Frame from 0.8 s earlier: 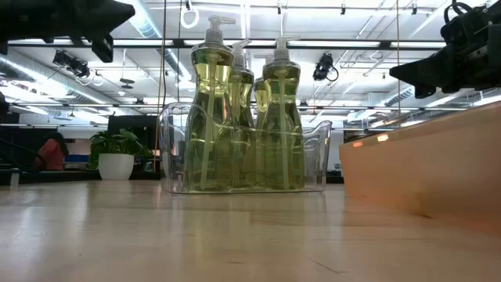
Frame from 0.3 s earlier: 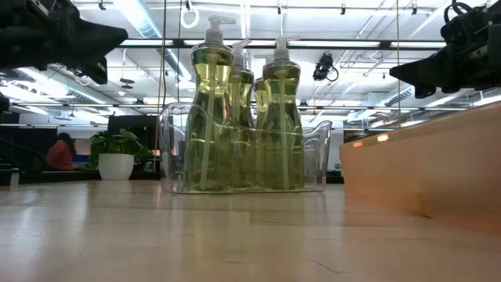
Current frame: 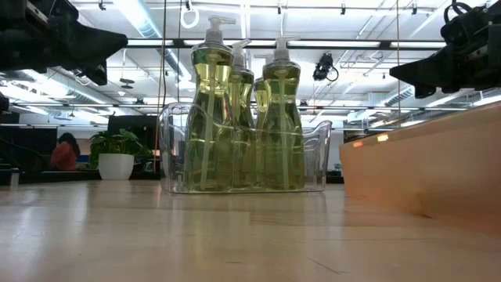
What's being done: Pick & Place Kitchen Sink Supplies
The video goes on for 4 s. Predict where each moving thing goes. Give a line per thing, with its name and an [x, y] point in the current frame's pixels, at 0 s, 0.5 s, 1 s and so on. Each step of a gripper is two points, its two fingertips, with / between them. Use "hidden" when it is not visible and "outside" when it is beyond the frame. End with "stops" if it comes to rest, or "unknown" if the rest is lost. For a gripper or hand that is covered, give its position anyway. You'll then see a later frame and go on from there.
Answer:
robot's left gripper: [127, 40]/[126, 39] [125, 64]/[124, 62] stops

